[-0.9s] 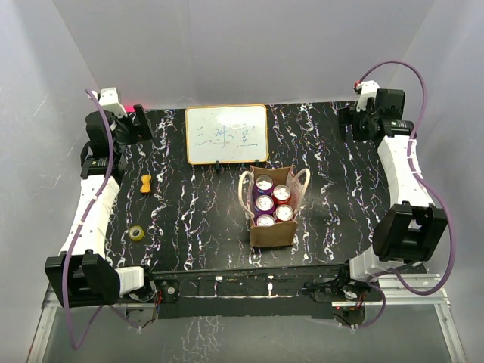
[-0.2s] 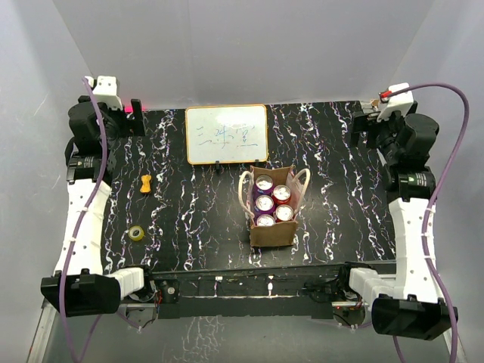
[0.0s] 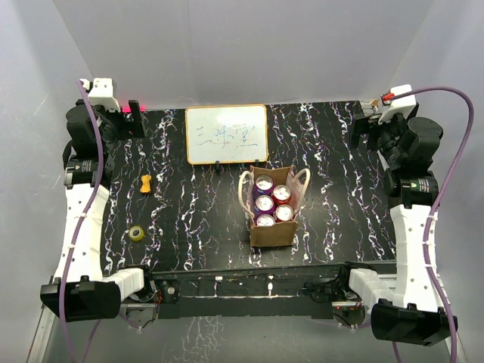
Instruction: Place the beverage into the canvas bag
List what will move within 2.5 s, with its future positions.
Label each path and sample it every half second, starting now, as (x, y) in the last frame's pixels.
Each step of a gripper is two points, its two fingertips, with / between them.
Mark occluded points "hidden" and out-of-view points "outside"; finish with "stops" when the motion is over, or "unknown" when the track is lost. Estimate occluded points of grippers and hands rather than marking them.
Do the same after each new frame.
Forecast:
robot's left gripper: (109, 114)/(142, 115) (112, 124)/(144, 123) stops
robot's right gripper: (350, 124)/(386, 117) (347, 137)/(381, 129) stops

